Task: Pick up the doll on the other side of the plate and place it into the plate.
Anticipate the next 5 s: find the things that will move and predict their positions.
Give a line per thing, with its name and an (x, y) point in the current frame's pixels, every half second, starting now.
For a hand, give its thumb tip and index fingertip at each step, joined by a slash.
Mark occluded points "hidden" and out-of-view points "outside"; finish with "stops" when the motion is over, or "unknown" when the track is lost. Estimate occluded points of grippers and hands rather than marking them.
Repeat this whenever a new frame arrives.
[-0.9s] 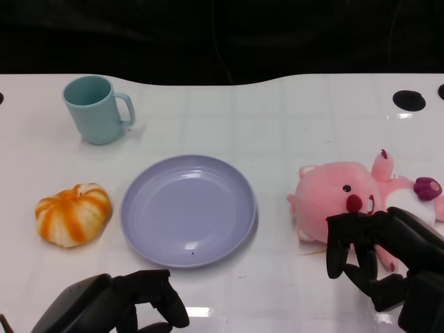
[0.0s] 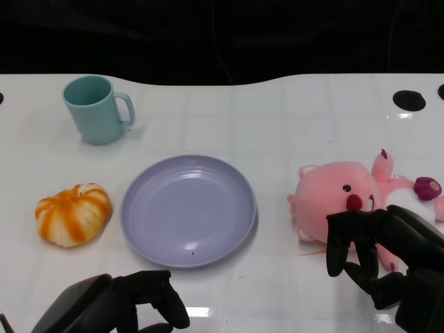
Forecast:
pink plush doll: (366, 205) (366, 205) (366, 205) (366, 205) (366, 205) (365, 202) (364, 199) (361, 201) (358, 203) (349, 177) (280, 168)
left robot hand: (170, 327)/(184, 326) (168, 327)/(183, 326) (167, 328)/(181, 328) (169, 330)/(183, 329) (172, 330)/(187, 329) (173, 331)/(189, 331) (173, 332)/(190, 332) (174, 332)/(189, 332) (175, 332)/(189, 332) (182, 332)/(197, 332) (193, 332)/(210, 332)
right robot hand: (345, 265)/(334, 274) (339, 251)/(317, 224) (340, 241)/(315, 174) (352, 237)/(329, 145) (361, 233)/(334, 144) (357, 228)/(332, 149) (352, 223)/(330, 155) (350, 221)/(328, 162) (347, 219)/(327, 169) (338, 202)/(323, 142) (273, 192)/(253, 133)

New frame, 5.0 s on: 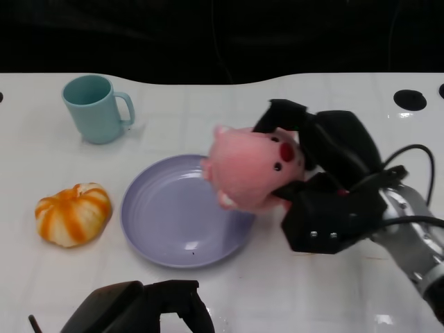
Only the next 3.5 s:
pink plush doll: (280, 168) (242, 173) (204, 179) (174, 183) stops
left robot hand: (193, 332)/(210, 332) (194, 332)/(211, 332) (195, 332)/(212, 332) (196, 332)/(212, 332) (193, 332)/(210, 332) (191, 332)/(208, 332) (190, 332)/(206, 332) (182, 332)/(198, 332)
right robot hand: (273, 192)/(253, 133) (239, 195)/(215, 136) (206, 197)/(176, 139) (186, 201)/(152, 142) (220, 212)/(182, 147) (261, 226)/(228, 172) (319, 244)/(295, 234) (353, 260)/(339, 272)

